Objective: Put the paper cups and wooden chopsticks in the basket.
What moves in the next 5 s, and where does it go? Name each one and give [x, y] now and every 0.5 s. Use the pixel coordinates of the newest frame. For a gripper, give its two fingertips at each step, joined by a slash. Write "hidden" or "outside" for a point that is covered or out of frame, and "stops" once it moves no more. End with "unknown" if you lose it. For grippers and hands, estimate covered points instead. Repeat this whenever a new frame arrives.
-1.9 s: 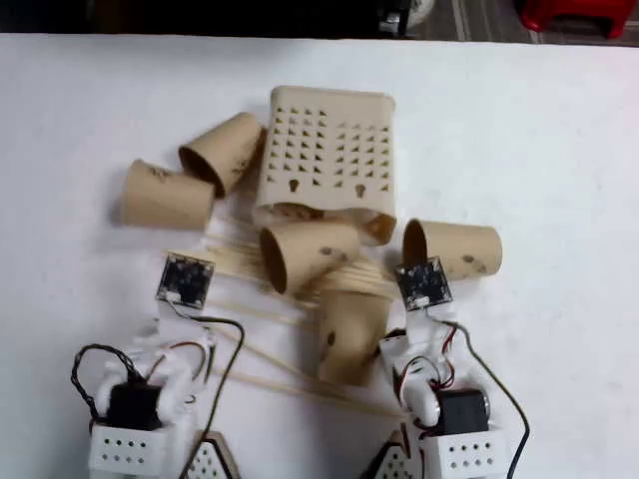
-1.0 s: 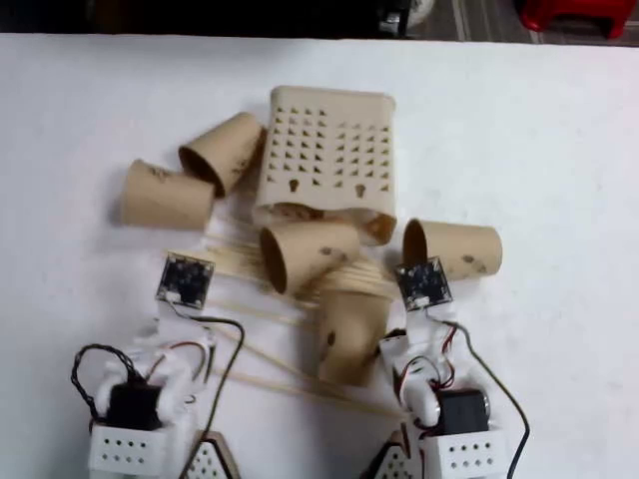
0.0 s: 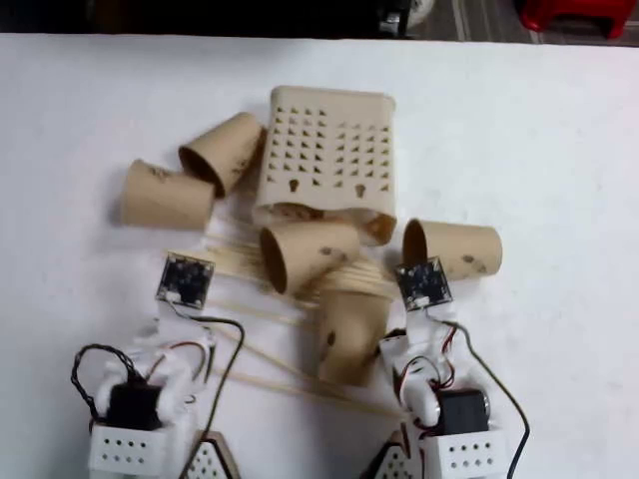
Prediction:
beige plastic basket: [326, 165] [326, 165] [326, 165] [326, 165] [326, 162] [325, 158] [334, 161] [369, 153] [389, 147] [398, 140] [390, 138]
brown paper cup: [308, 255] [308, 255] [308, 255] [308, 255] [306, 253] [308, 256] [312, 254] [306, 209] [301, 189] [299, 181] [297, 181]
right gripper: [401, 327]/[419, 323] [416, 317]/[434, 313] [415, 300]/[436, 295] [391, 273]/[417, 263] [370, 241]/[399, 227] [367, 207]/[390, 193] [383, 176]/[396, 168] [395, 147]/[409, 139] [395, 122]/[409, 115] [364, 118]/[377, 110] [338, 127]/[351, 117]

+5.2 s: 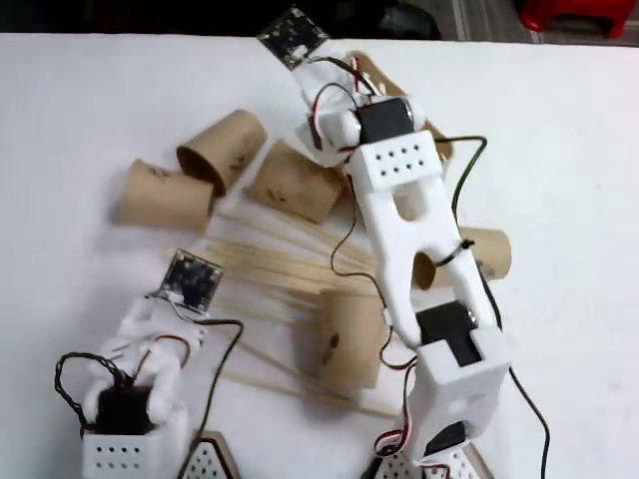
beige plastic basket: [384, 139] [374, 167] [363, 171] stops
brown paper cup: [460, 254] [460, 254] [460, 254] [460, 254] [460, 254] [460, 254] [462, 256] [471, 257] [495, 221] [475, 177] [413, 146]
brown paper cup: [352, 337] [352, 337] [353, 338] [354, 338] [355, 338] [356, 339] [362, 340] [378, 342] [383, 342] stops
brown paper cup: [297, 182] [262, 213] stops
right gripper: [334, 130]/[347, 120] [339, 146]/[357, 133] [355, 157]/[392, 130] [429, 203]/[471, 173] [435, 262]/[476, 233] [420, 270]/[455, 244] [423, 265]/[447, 250] [460, 257]/[472, 249] [498, 218]/[512, 213] [500, 162]/[515, 159] [456, 119]/[471, 115]

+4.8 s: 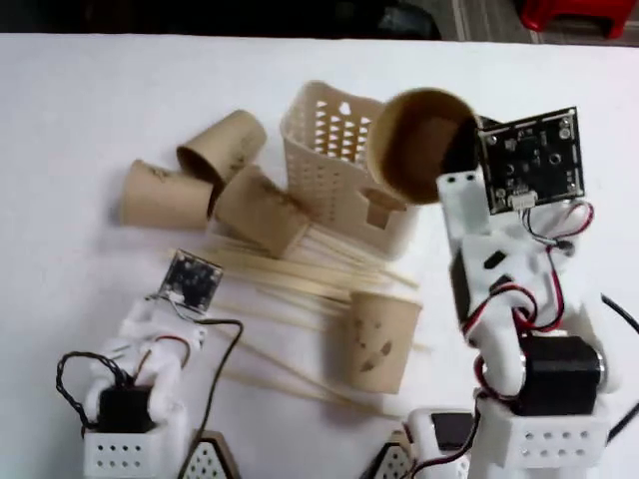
brown paper cup: [423, 150] [397, 142] [399, 152] [399, 158] stops
brown paper cup: [383, 341] [383, 341] [383, 341] [383, 341] [383, 341] [384, 340] [386, 320] [390, 249] [394, 177] [404, 126] [419, 108]
right gripper: [469, 122]/[484, 118] [435, 114]/[450, 110] [414, 199]/[450, 177] [385, 273]/[429, 241] [352, 321]/[389, 287] [357, 320]/[389, 291] [362, 305]/[380, 289] [364, 254]/[380, 240] [366, 202]/[381, 191] [375, 160]/[388, 150] [388, 137]/[401, 128]

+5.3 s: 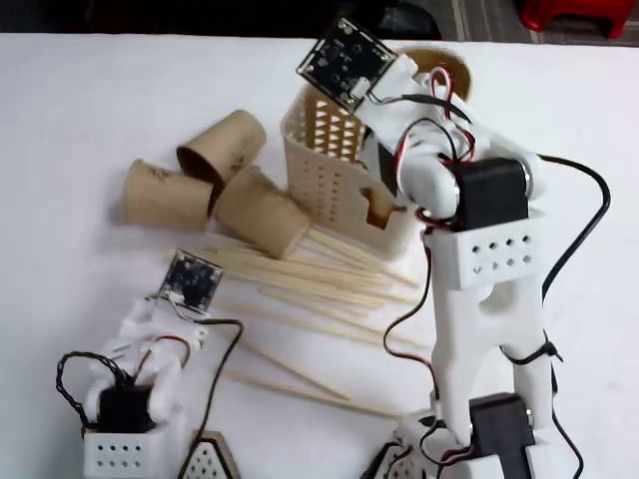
brown paper cup: [423, 102] [414, 100] [409, 121] [404, 143] [401, 152] stops
left gripper: [166, 315]/[184, 321] [166, 315]/[184, 321] [166, 315]/[184, 321] [166, 315]/[184, 321] [148, 315]/[166, 319] [99, 318]/[121, 318] [56, 276]/[96, 274] [85, 233]/[126, 232] [131, 192]/[168, 194] [171, 159]/[201, 161] [182, 142]/[193, 144]
right gripper: [392, 130]/[405, 121] [383, 128]/[397, 119] [381, 135]/[403, 119] [378, 143]/[409, 120] [350, 207]/[390, 177] [308, 282]/[342, 247] [301, 307]/[333, 271] [322, 291]/[357, 260] [349, 268]/[387, 243] [369, 249]/[411, 230] [378, 246]/[420, 228]

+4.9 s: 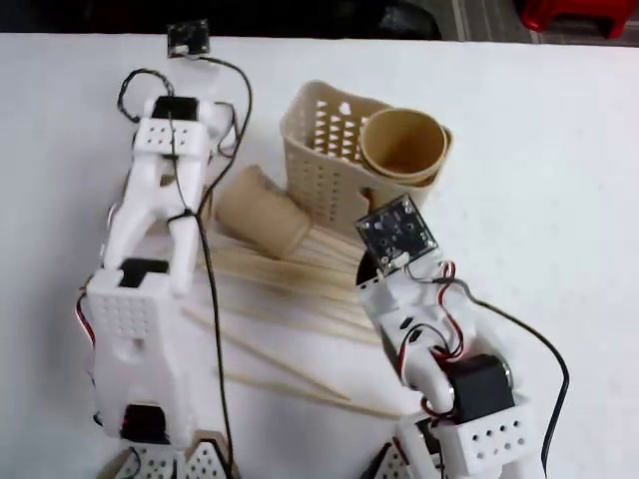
brown paper cup: hidden hidden [211, 26] [300, 85] [376, 131] [397, 133] [404, 144] stops
left gripper: [186, 155]/[197, 157] [168, 90]/[179, 92] [186, 36]/[195, 42] [278, 94]/[286, 101] [356, 137]/[363, 146] [373, 121]/[383, 133] [349, 109]/[371, 134] [217, 133]/[242, 159] [111, 160]/[138, 188] [108, 190]/[137, 223] [123, 194]/[151, 231]
right gripper: [369, 249]/[411, 230] [412, 235]/[455, 222] [491, 220]/[530, 224] [502, 218]/[540, 224] [511, 217]/[548, 225] [511, 217]/[548, 225] [508, 216]/[545, 224] [491, 215]/[528, 220] [478, 214]/[515, 217] stops

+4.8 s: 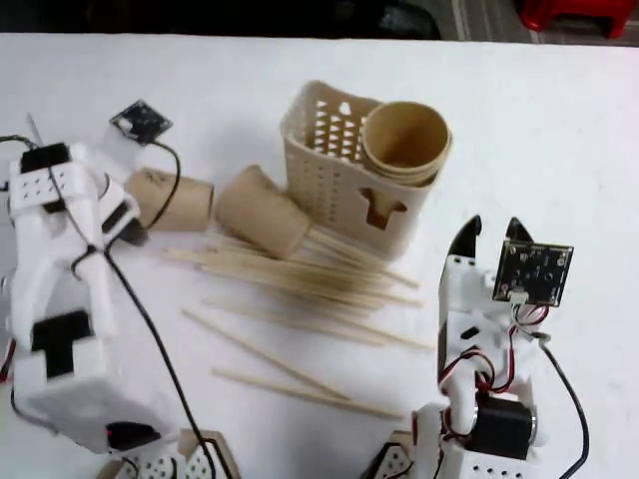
brown paper cup: [168, 200] [181, 199] [189, 172] [222, 148] [289, 127] [356, 107] [381, 107] [399, 124] [404, 136] stops
left gripper: [108, 197]/[143, 237] [146, 190]/[163, 222] [164, 177]/[175, 195] [201, 164]/[208, 174] [266, 150]/[272, 160] [330, 136]/[336, 146] [355, 129]/[363, 139] [374, 117]/[390, 136] [367, 115]/[392, 145] [236, 156]/[265, 191] [190, 217]/[216, 248]

